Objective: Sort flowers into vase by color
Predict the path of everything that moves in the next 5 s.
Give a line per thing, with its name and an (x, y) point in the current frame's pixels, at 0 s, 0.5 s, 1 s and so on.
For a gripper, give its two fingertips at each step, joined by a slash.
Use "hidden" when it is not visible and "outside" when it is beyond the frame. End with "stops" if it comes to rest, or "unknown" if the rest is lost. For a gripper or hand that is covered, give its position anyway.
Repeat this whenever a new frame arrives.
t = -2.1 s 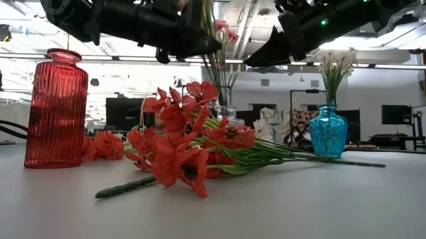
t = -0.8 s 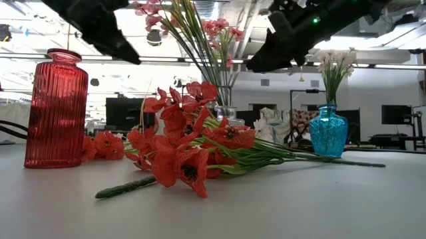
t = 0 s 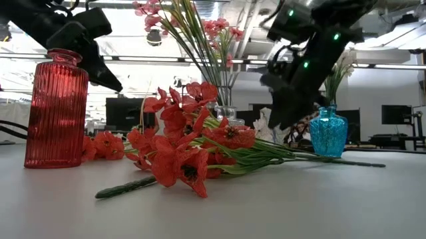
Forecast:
pink flower bunch: hidden hidden hidden (274, 141) (277, 104) (281, 63) (275, 34) (277, 19) (286, 9) (276, 5) (261, 4)
red flower bunch: (226, 145) (226, 145) (227, 145) (227, 144) (221, 140) (217, 144) (220, 148) stops
robot's right gripper: (268, 129)/(280, 130) (269, 156)/(281, 154) (270, 160)/(276, 160) (273, 151)/(274, 151) (273, 105)/(274, 106) (279, 64)/(280, 64) (286, 34)/(287, 35) (300, 20)/(301, 20) (306, 5)/(307, 5) (290, 1)/(291, 2) outside

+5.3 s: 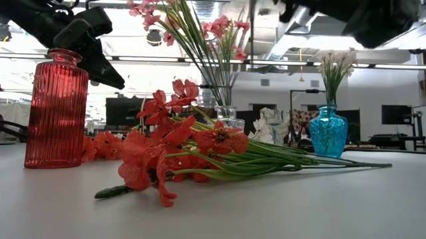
pink flower bunch: (252, 3) (234, 8) (216, 14) (208, 19) (209, 28) (210, 34) (218, 44) (228, 53) stops
robot's left gripper: (123, 86)/(124, 84) (124, 86)/(124, 83) (124, 86)/(124, 83) (123, 86)/(124, 84) (123, 87)/(124, 84) (123, 87)/(124, 84) (123, 87)/(124, 84) (123, 87)/(124, 84) (125, 87)/(128, 86) (129, 99)/(131, 100) (144, 106)/(147, 104)
robot's right gripper: outside outside (212, 15)/(212, 16) (209, 23)/(209, 25) (206, 30)/(207, 31) (210, 40)/(212, 41) (214, 54)/(221, 56) (237, 60)/(244, 61) (250, 41)/(254, 45) (251, 36)/(254, 41) (251, 37)/(254, 41)

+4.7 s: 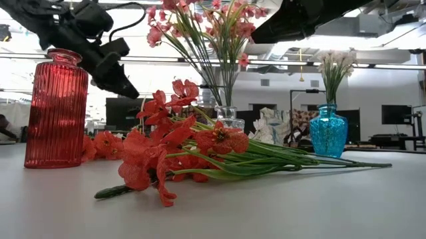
red flower bunch: hidden hidden hidden hidden hidden hidden (141, 58) (121, 32) (101, 5) (98, 0) (99, 0)
robot's left gripper: (136, 97)/(138, 95) (148, 116)/(151, 116) (148, 138)/(148, 139) (148, 141)/(148, 142) (147, 140)/(147, 140) (143, 110)/(143, 110) (131, 62)/(131, 62) (106, 19)/(106, 19) outside outside outside

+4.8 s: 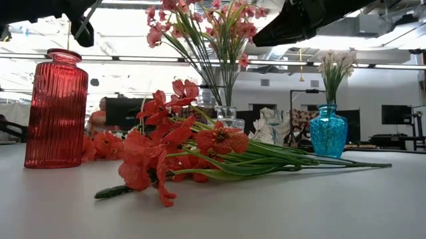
red flower bunch: (99, 0) (100, 0) (99, 0) (99, 2) (104, 4) (92, 19) (88, 27) (92, 31) stops
robot's left gripper: outside outside outside outside (104, 6)/(103, 6) (108, 11)/outside (92, 18)/(74, 0) (86, 22)/(68, 5) (85, 22)/(67, 6) stops
robot's right gripper: (253, 40)/(255, 44) (253, 40)/(256, 45) (253, 41)/(256, 46) (253, 41)/(256, 46) (253, 41)/(256, 46) (253, 41)/(256, 46) (254, 35)/(253, 42) (263, 18)/(258, 32) (259, 69)/(251, 78) (273, 115)/(263, 119) (305, 165)/(291, 163)

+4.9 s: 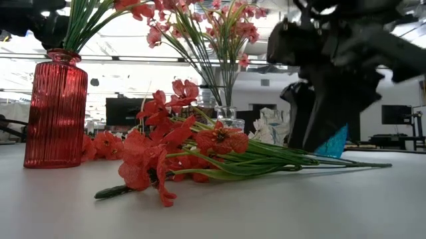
red flower bunch: (221, 149) (220, 149) (221, 141) (192, 92) (183, 28) (223, 0) hidden hidden (104, 0) (89, 0) (75, 0)
white flower bunch: (203, 159) (203, 159) (196, 159) stops
robot's left gripper: (85, 24)/(67, 8) (85, 24)/(67, 9) (85, 26)/(67, 10) (72, 18)/outside (66, 14)/outside (61, 10)/outside (62, 11)/outside outside outside outside outside
robot's right gripper: (305, 152)/(291, 152) (305, 177)/(295, 173) (306, 160)/(304, 160) (282, 105)/(279, 107) (220, 19)/(218, 23) outside outside outside outside outside outside

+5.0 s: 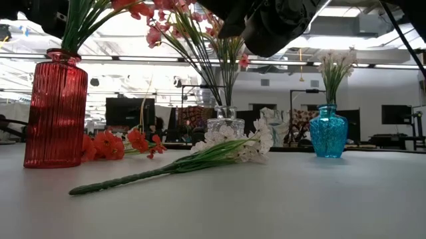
red flower bunch: (75, 0) (74, 0) (73, 0) (72, 0) (74, 2) (76, 7) (80, 13) (83, 12) (83, 14) (85, 20) (87, 27)
red flower bunch: (89, 29) (89, 29) (89, 28) (89, 28) (90, 27) (91, 27) (93, 28) (93, 28) (94, 28) (96, 29) (97, 31)
red ribbed glass vase: (57, 111) (57, 111) (58, 110) (58, 110) (60, 110) (61, 110) (66, 111) (71, 112) (70, 111) (68, 110) (65, 110)
robot's right gripper: outside outside outside outside outside outside outside outside outside (56, 16)/(58, 17) (47, 12)/(68, 26)

